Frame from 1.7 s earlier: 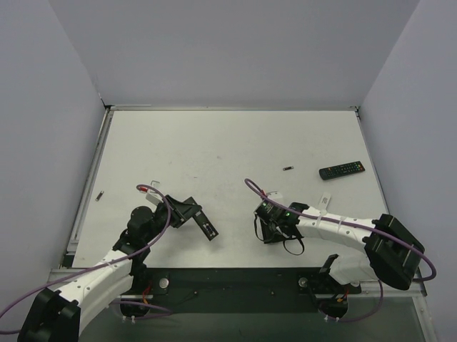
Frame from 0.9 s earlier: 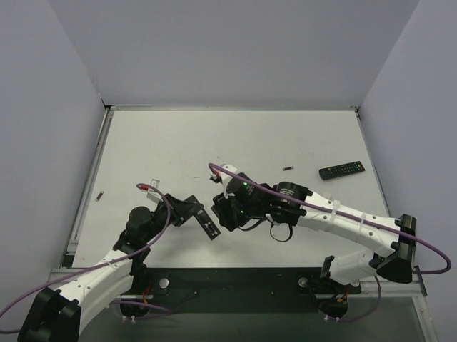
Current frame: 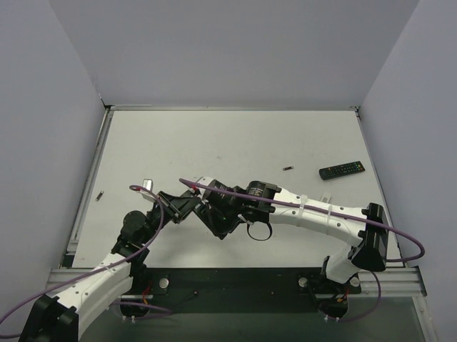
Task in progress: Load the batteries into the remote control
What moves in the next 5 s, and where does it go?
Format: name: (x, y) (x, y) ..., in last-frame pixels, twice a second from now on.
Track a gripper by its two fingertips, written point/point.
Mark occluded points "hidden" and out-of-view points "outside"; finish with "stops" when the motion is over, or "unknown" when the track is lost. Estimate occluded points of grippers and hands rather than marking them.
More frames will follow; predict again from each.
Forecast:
robot's right gripper: (215, 233)/(221, 226) (212, 231)/(218, 224) (213, 231)/(219, 225) (212, 232)/(217, 225) (211, 231)/(217, 225) (211, 232)/(217, 224) (209, 234)/(219, 223) (209, 231)/(222, 216) (218, 234)/(224, 214) (226, 247)/(220, 227) (219, 243)/(212, 226)

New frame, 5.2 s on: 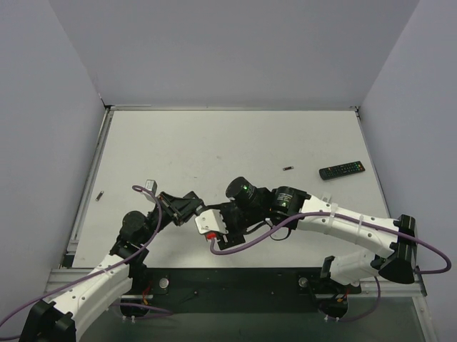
robot's left gripper: (202, 202)/(202, 199) (203, 202)/(202, 200) (203, 201)/(202, 199) (202, 201)/(202, 199) (203, 202)/(202, 200) (204, 203)/(203, 200) (205, 201)/(204, 198) (209, 201)/(209, 200) (213, 196)/(214, 195) (209, 198)/(213, 197) (200, 205)/(218, 203)
robot's right gripper: (217, 241)/(211, 224) (213, 237)/(208, 224) (210, 237)/(206, 224) (214, 235)/(209, 222) (213, 234)/(209, 222) (212, 234)/(208, 223) (209, 232)/(205, 222) (209, 228)/(206, 214) (223, 225)/(225, 202) (258, 203)/(281, 192) (294, 202)/(321, 203)

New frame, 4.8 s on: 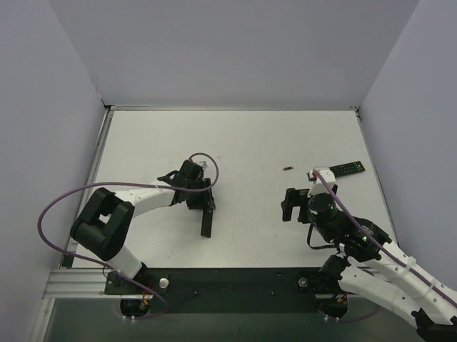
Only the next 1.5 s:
robot's left gripper: (204, 208)/(215, 207) (178, 190)/(201, 185) (116, 172)/(142, 164) (104, 182)/(131, 173)
robot's right gripper: (282, 203)/(308, 200) (325, 202)/(353, 210) (349, 203)/(376, 216) (352, 201)/(378, 214)

